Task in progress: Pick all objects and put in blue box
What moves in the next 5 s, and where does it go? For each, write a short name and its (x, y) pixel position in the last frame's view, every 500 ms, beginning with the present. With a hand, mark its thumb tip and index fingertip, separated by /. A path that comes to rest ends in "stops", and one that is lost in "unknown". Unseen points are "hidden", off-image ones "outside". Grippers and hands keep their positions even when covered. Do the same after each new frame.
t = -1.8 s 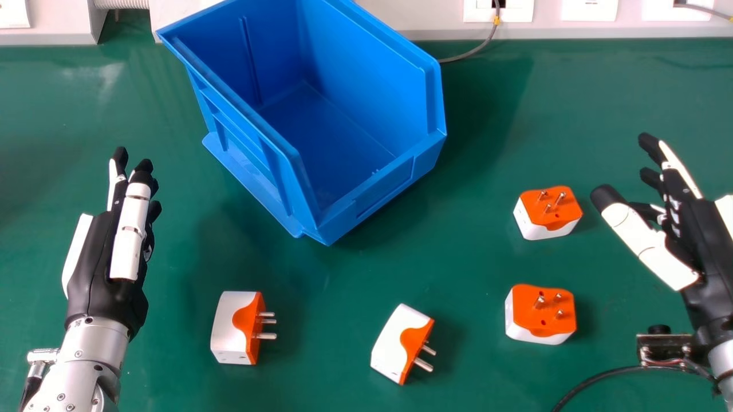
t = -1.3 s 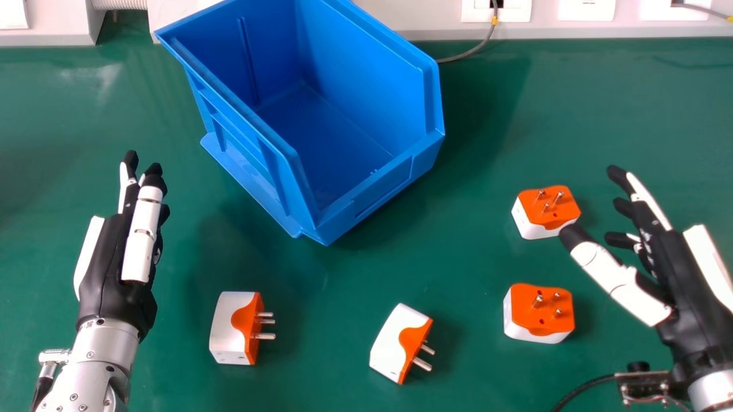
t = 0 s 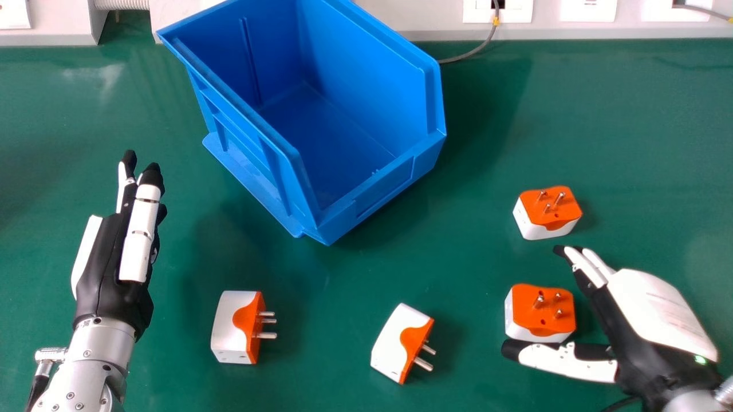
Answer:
orange and white plug adapter: (541, 314) (537, 310) (541, 304) (543, 310) (545, 314) (548, 312) (551, 304) (551, 303) (556, 315) (541, 326) (515, 320)
left robot hand: (152, 167)/(129, 154) (151, 164)/(127, 151) (148, 161)/(124, 148) (146, 156)/(122, 143) (147, 155)/(122, 143) (147, 156)/(122, 143) (144, 157)/(118, 143) (146, 159)/(121, 145) (146, 158)/(121, 145) stops
right robot hand: (506, 347)/(557, 250) (501, 330)/(553, 239) (506, 322)/(552, 231) (518, 345)/(545, 246) (527, 362)/(540, 260) (541, 360)/(542, 260) (550, 350)/(549, 266) (552, 346)/(555, 274) (557, 356)/(567, 290) (546, 364)/(558, 298) (526, 356)/(540, 287)

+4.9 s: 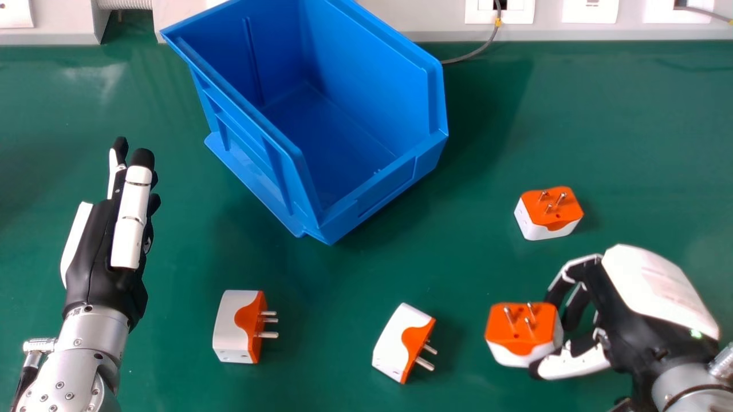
orange and white plug adapter: (523, 334) (482, 264) (474, 238) (480, 212) (490, 200) (497, 203) stops
right robot hand: (534, 370)/(547, 302) (494, 303)/(510, 229) (486, 274)/(504, 200) (456, 196)/(475, 131) (413, 106)/(433, 50) (386, 58)/(407, 2) (411, 72)/(433, 12) (446, 109)/(481, 39) (462, 153)/(529, 34) (469, 194)/(541, 56) (484, 239)/(529, 114)

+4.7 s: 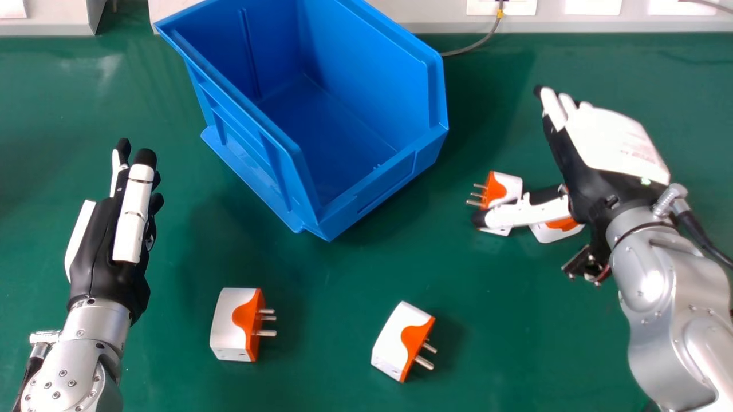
left robot hand: (147, 153)/(124, 143) (147, 153)/(124, 143) (145, 148)/(121, 135) (144, 150)/(120, 137) (142, 153)/(118, 140) (140, 156)/(115, 142) (138, 158)/(113, 145) (135, 161)/(111, 148) stops
right robot hand: (476, 219)/(538, 90) (489, 252)/(523, 129) (487, 256)/(510, 136) (487, 255)/(497, 147) (484, 252)/(494, 153) (480, 249)/(491, 160) (478, 245)/(489, 165) (483, 241)/(490, 166) (490, 233)/(489, 162) (520, 239)/(500, 169) (520, 240)/(502, 169)

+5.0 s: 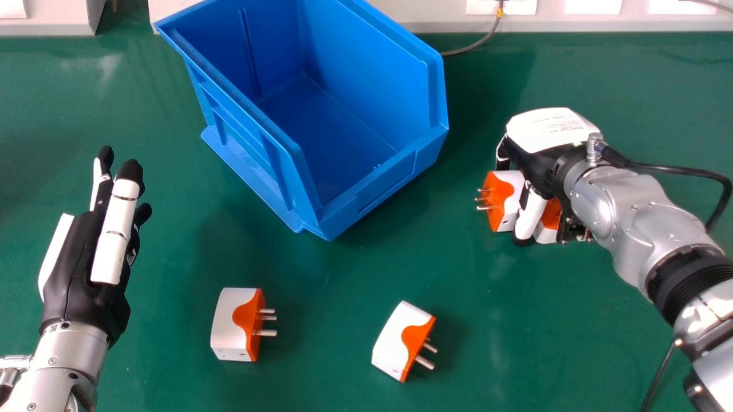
orange and white plug adapter: (504, 201) (497, 185) (491, 168) (464, 141) (401, 98) (349, 70) (327, 80) (326, 93) (326, 108) (335, 176) (334, 173)
left robot hand: (132, 164)/(107, 150) (137, 162)/(111, 147) (141, 157)/(115, 144) (149, 148)/(122, 136) (159, 142)/(131, 131) (161, 141)/(134, 130) (165, 144)/(139, 131) (170, 147)/(144, 135) (174, 147)/(146, 135) (178, 144)/(150, 133) (181, 149)/(156, 141)
right robot hand: (520, 240)/(502, 169) (504, 226)/(496, 151) (492, 212)/(489, 130) (465, 189)/(459, 94) (405, 147)/(393, 49) (358, 116)/(343, 26) (345, 123)/(321, 41) (345, 136)/(320, 55) (331, 128)/(319, 38) (311, 106)/(325, 0) (360, 79)/(393, 0)

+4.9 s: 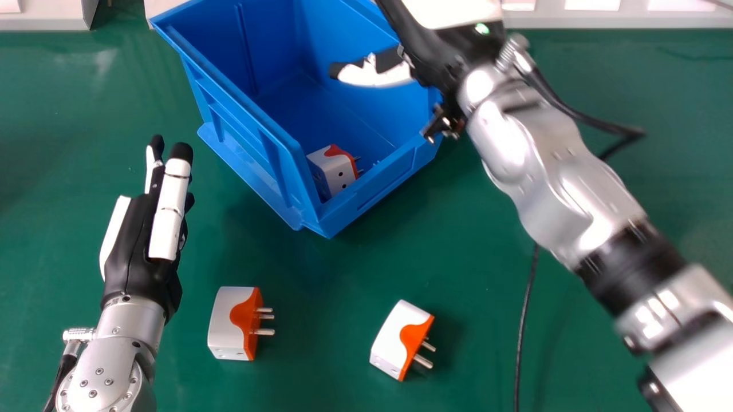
left robot hand: (182, 148)/(157, 140) (176, 153)/(152, 149) (162, 146)/(140, 136) (158, 140)/(135, 127) (159, 138)/(134, 125) (155, 141)/(129, 126) (142, 145)/(116, 130) (132, 161)/(104, 144) (125, 172)/(95, 154) stops
right robot hand: (333, 71)/(359, 0) (467, 111)/(529, 0) (557, 192)/(613, 70) (585, 246)/(614, 129) (577, 255)/(577, 149) (576, 250)/(561, 151) (570, 263)/(550, 177) (565, 264)/(544, 182) (560, 262)/(541, 186) (557, 248)/(547, 190) (567, 262)/(557, 199)

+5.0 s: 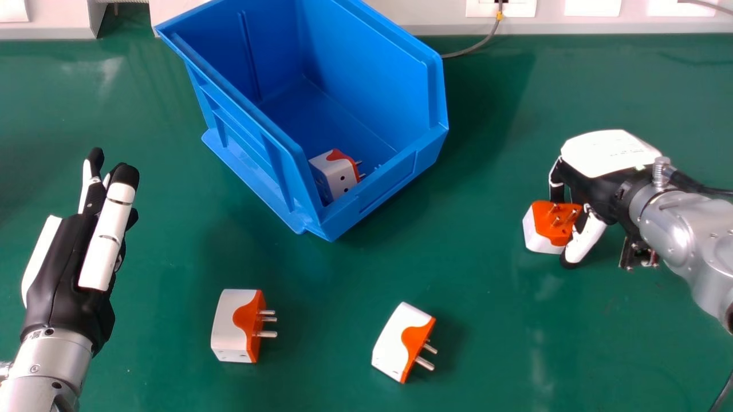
orange and white plug adapter: (554, 228) (552, 231) (542, 215) (528, 196) (463, 137) (396, 85) (358, 86) (325, 91) (309, 110) (292, 120) (273, 96)
left robot hand: (127, 169)/(97, 152) (131, 169)/(101, 153) (137, 162)/(108, 146) (145, 154)/(117, 138) (155, 148)/(125, 133) (162, 143)/(132, 128) (164, 144)/(134, 129) (167, 145)/(137, 129) (170, 145)/(140, 129) (174, 145)/(143, 130) (183, 148)/(148, 133)
right robot hand: (567, 262)/(557, 199) (562, 264)/(557, 203) (546, 249)/(546, 183) (527, 232)/(533, 161) (460, 177)/(468, 101) (393, 126)/(403, 48) (359, 124)/(366, 51) (329, 123)/(336, 56) (316, 134)/(331, 67) (303, 138)/(325, 63) (294, 112)/(325, 10)

